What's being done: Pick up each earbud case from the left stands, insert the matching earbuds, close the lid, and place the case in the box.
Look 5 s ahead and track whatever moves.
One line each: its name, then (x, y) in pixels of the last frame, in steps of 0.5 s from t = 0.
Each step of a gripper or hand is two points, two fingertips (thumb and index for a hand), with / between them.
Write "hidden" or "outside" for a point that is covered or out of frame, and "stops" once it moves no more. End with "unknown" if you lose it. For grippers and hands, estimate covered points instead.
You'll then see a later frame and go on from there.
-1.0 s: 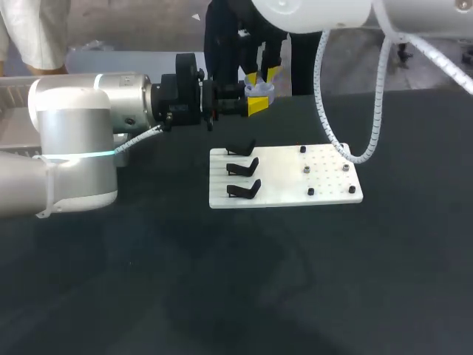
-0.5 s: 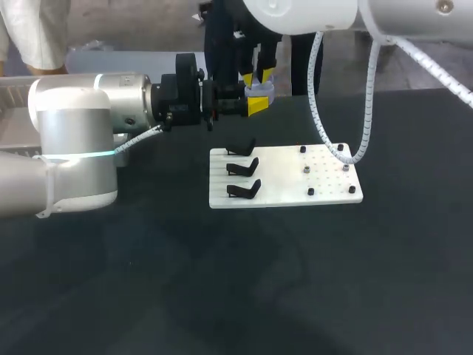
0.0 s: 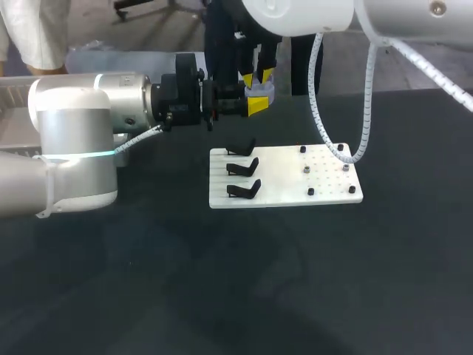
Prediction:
robot's right gripper: (248, 81)/(256, 79) (247, 82)/(256, 80) (248, 85)/(256, 83) (248, 88)/(257, 86) (248, 89)/(256, 87) (246, 91)/(254, 88) (241, 91)/(256, 86) (240, 90)/(257, 84) (239, 84)/(257, 79) (247, 53)/(266, 50) (256, 66)/(274, 64)

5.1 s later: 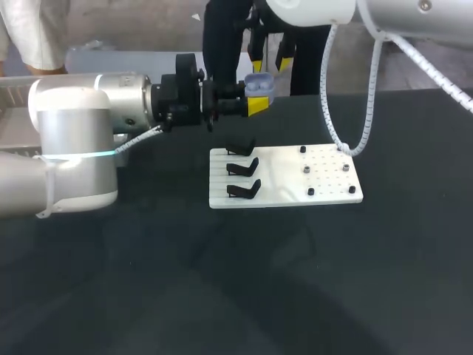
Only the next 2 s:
lavender earbud case: (259, 92) (259, 93) (221, 62) (126, 51) (79, 79)
hand on the left: outside outside (287, 4)/(282, 11) (240, 28)/(233, 40) (249, 17)/(241, 27)
hand on the right: outside outside (367, 7)/(370, 16) outside (358, 21)/(360, 32)
robot's left gripper: (265, 90)/(266, 98) (265, 90)/(266, 98) (227, 60)/(229, 68) (124, 46)/(127, 54) (85, 86)/(89, 93)
robot's right gripper: (256, 68)/(275, 66) (259, 75)/(278, 73) (272, 59)/(314, 67) (280, 114)/(326, 126) (276, 134)/(325, 148)

